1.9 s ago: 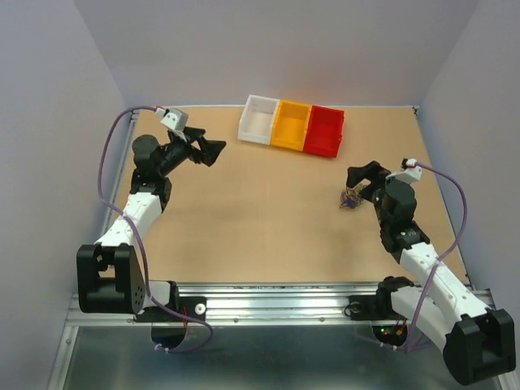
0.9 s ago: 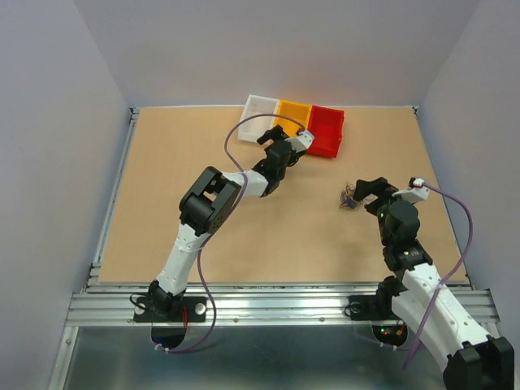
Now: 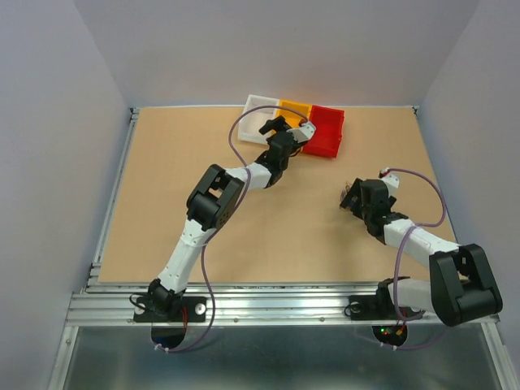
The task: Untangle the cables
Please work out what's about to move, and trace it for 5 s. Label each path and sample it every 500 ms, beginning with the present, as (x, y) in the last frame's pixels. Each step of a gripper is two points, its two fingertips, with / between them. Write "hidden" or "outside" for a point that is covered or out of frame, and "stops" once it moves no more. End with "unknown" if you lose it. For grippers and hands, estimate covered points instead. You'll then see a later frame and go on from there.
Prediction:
dark purple cable: (353, 197) (350, 194) (307, 215) (278, 230) (279, 230) (281, 222) (284, 213) (290, 203) (278, 179) (247, 175) (237, 193)
dark purple cable: (352, 197) (350, 195) (307, 217) (278, 232) (279, 232) (282, 224) (286, 215) (292, 204) (283, 182) (251, 180) (235, 197)
blue cable: (351, 200) (350, 196) (309, 216) (281, 229) (282, 229) (283, 223) (286, 215) (294, 204) (284, 183) (249, 184) (237, 202)
yellow cable: (353, 195) (348, 193) (305, 216) (275, 232) (276, 232) (280, 223) (285, 214) (290, 203) (281, 180) (249, 179) (232, 199)
robot's left gripper: (269, 122)/(285, 136) (265, 107)/(285, 123) (255, 128)/(275, 145) (251, 152)/(266, 175) (263, 205)/(264, 233) (277, 217)/(276, 239) (283, 215)/(284, 236) (283, 219)/(283, 219) (243, 174)/(243, 174) (211, 155)/(211, 155) (228, 168)/(228, 168)
robot's right gripper: (347, 198)/(368, 209) (351, 197)/(351, 197) (299, 208)/(304, 207) (293, 215)/(304, 211) (276, 226)/(282, 222) (280, 207)/(280, 207) (282, 203)/(282, 203) (298, 180)/(298, 180) (360, 136)/(360, 136) (346, 152)/(363, 155) (265, 210)/(277, 197)

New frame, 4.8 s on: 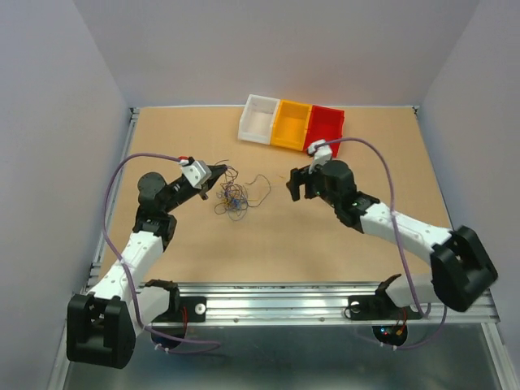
dark purple cable: (236, 193) (238, 193) (238, 181) (254, 171) (269, 193) (262, 216) (259, 207) (249, 184) (252, 188) (247, 171) (246, 165)
dark purple cable: (234, 197) (237, 199) (245, 186) (270, 175) (282, 194) (269, 214) (263, 206) (250, 185) (254, 191) (252, 184) (256, 184)
blue cable: (236, 202) (240, 204) (250, 190) (279, 175) (289, 189) (269, 207) (264, 199) (253, 180) (262, 180) (254, 133) (232, 123)
yellow cable: (230, 197) (235, 200) (243, 189) (271, 178) (284, 196) (264, 214) (261, 206) (251, 185) (254, 190) (256, 187) (262, 190)
robot's left gripper: (226, 166)/(226, 166) (229, 169)/(229, 169) (219, 160)/(219, 160) (171, 147)/(171, 147) (224, 160)/(240, 184) (252, 172)/(263, 196) (271, 193)/(271, 193) (238, 162)/(238, 162) (261, 166)/(261, 166) (249, 112)/(249, 112) (207, 95)/(207, 95)
robot's right gripper: (285, 185)/(305, 176) (246, 210)/(253, 196) (239, 201)/(239, 201) (301, 164)/(301, 164) (287, 186)/(287, 186) (270, 200)/(270, 200) (271, 195)/(271, 195) (290, 190)/(305, 176) (267, 205)/(278, 187) (261, 189)/(261, 189) (269, 180)/(269, 180)

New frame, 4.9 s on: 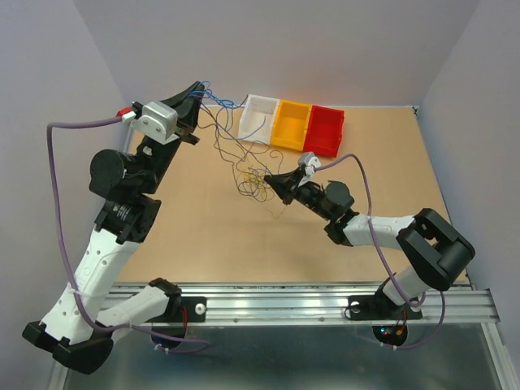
dark purple cable: (243, 156) (258, 199) (260, 198) (262, 199) (260, 200) (257, 202) (254, 204) (251, 204) (249, 203) (247, 200) (251, 164)
dark purple cable: (251, 175) (275, 217) (275, 218) (276, 217) (275, 218) (274, 219) (273, 219) (273, 219) (273, 219) (276, 216) (281, 212)
blue cable: (230, 111) (240, 167) (254, 174) (255, 180) (253, 187) (251, 196) (249, 205) (250, 205) (250, 206) (254, 203) (253, 169)
yellow cable: (257, 182) (280, 219) stops
robot's left gripper: (202, 82)/(202, 82) (231, 150)/(231, 150) (240, 152)/(240, 152) (244, 156)/(244, 156) (245, 159)/(245, 159) (231, 149)/(234, 151) (237, 153)/(240, 156) (228, 144)/(244, 158) (236, 147)/(251, 161) (227, 143)/(244, 155) (201, 130)/(221, 137)
robot's right gripper: (266, 176)/(266, 176) (274, 186)/(284, 175) (258, 212)/(268, 194) (254, 196)/(264, 180) (262, 186)/(262, 186) (276, 178)/(282, 170) (260, 189)/(272, 174) (252, 191)/(266, 180) (260, 204)/(269, 198) (259, 188)/(259, 188) (257, 116)/(257, 116)

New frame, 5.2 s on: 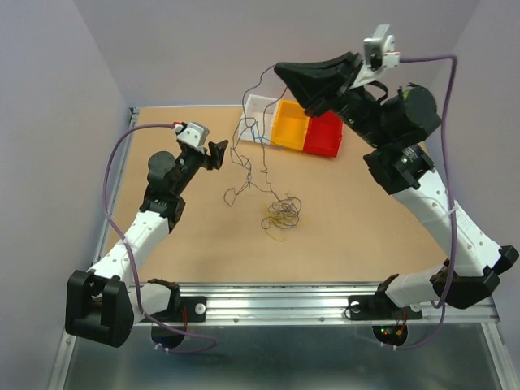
dark purple cable: (254, 142) (266, 140) (253, 160) (253, 168) (251, 170) (250, 164) (249, 136) (259, 93) (264, 85) (266, 93) (268, 77)
dark purple cable: (282, 212) (272, 215) stops
blue cable: (250, 148) (272, 156) (253, 168) (255, 183) (252, 180) (256, 179) (262, 157) (275, 196) (277, 204) stops
robot's left gripper: (208, 131)/(227, 140) (200, 134)/(224, 149) (216, 142)/(235, 166) (225, 144)/(239, 162) (219, 143)/(233, 162) (237, 141)/(245, 154) (248, 146)/(252, 153) (266, 167)/(268, 171) (262, 156)/(270, 172) (267, 146)/(276, 167) (279, 139)/(288, 152)
robot's right gripper: (277, 62)/(277, 62) (267, 60)/(267, 60) (251, 106)/(251, 106) (246, 120)/(246, 120) (245, 120)/(245, 120) (239, 126)/(239, 126) (238, 67)/(238, 67) outside outside (279, 12)/(279, 12) outside

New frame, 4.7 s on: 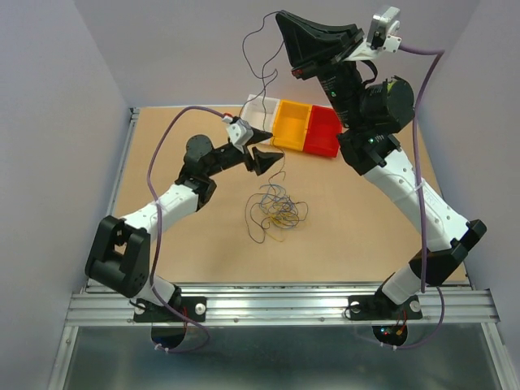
dark purple cable: (266, 91) (270, 67) (325, 63) (313, 65) (325, 83) (327, 102) (325, 117) (324, 126) stops
robot's left gripper: (272, 134)/(282, 152) (287, 156)/(293, 164) (285, 170)/(291, 176) (252, 140)/(261, 146) stops
robot's right gripper: (280, 9)/(280, 9) outside outside outside (354, 8)/(354, 8) (348, 53)/(348, 53) (347, 78)/(347, 78) (341, 104)/(341, 104) (332, 122)/(332, 122) (324, 130)/(324, 130) (323, 131)/(326, 132)

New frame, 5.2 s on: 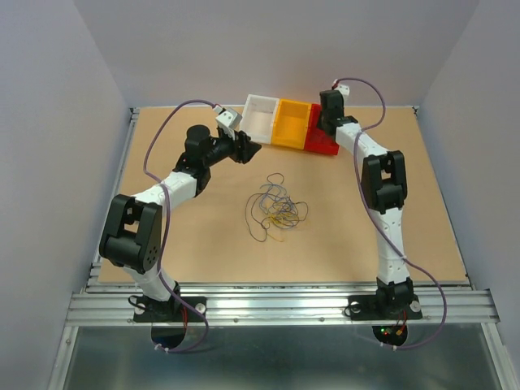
dark purple cable: (273, 210) (273, 210) (273, 210) (273, 210) (273, 210) (273, 210) (275, 207) (279, 202) (279, 200) (276, 197) (272, 183)
blue cable: (277, 204) (277, 204) (277, 204) (277, 204) (277, 204) (278, 205) (280, 206) (282, 208) (280, 205) (280, 202) (276, 193)
yellow cable: (281, 220) (281, 220) (281, 220) (282, 220) (282, 220) (282, 220) (286, 214) (291, 196) (283, 192) (276, 200) (270, 177)
robot's left gripper: (251, 138)/(261, 145) (250, 137)/(261, 145) (260, 145)/(273, 157) (258, 143)/(272, 155) (258, 143)/(272, 155) (258, 143)/(271, 155) (258, 143)/(271, 155) (242, 134)/(253, 149) (260, 164)/(262, 180) (275, 155)/(279, 183) (280, 158)/(285, 173)
robot's right gripper: (324, 122)/(329, 123) (324, 104)/(339, 109) (309, 149)/(324, 151) (300, 209)/(310, 207) (295, 202)/(299, 201) (297, 207)/(298, 206) (296, 196)/(296, 196) (301, 138)/(301, 138) (287, 147)/(287, 147) (274, 151)/(274, 151) (266, 125)/(266, 125)

